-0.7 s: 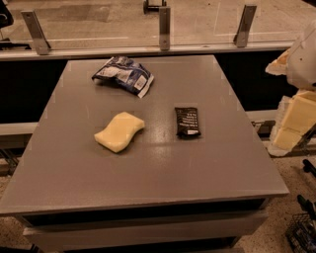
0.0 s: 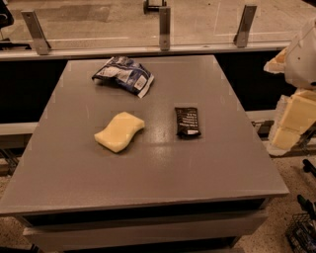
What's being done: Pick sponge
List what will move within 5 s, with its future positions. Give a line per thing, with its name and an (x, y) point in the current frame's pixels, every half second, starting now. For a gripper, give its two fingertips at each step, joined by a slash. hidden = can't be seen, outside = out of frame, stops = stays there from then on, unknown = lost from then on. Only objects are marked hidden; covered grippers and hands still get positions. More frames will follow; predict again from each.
robot gripper: (265, 69)/(274, 151) (253, 71)/(266, 154) (240, 72)/(259, 158) (218, 73)/(243, 154) (199, 74)/(229, 147) (182, 76)/(216, 143) (165, 81)/(204, 143) (150, 85)/(195, 146) (143, 86)/(192, 147) (134, 88)/(185, 147) (111, 99)/(169, 151)

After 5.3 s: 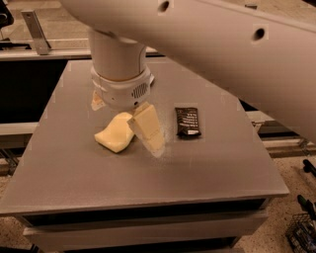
yellow sponge: (119, 131) (119, 131) (119, 131) (119, 131) (119, 131) (119, 131) (119, 131) (120, 132) (122, 135) (118, 125) (117, 112)
robot gripper: (95, 108)/(158, 155) (77, 117)/(145, 158) (63, 122)/(133, 157) (58, 120)/(127, 152) (67, 111)/(132, 140) (83, 106)/(143, 136) (95, 110)/(148, 135) (106, 117)/(147, 136) (116, 122)/(138, 133) (113, 111)/(134, 123) (114, 97)/(135, 109)

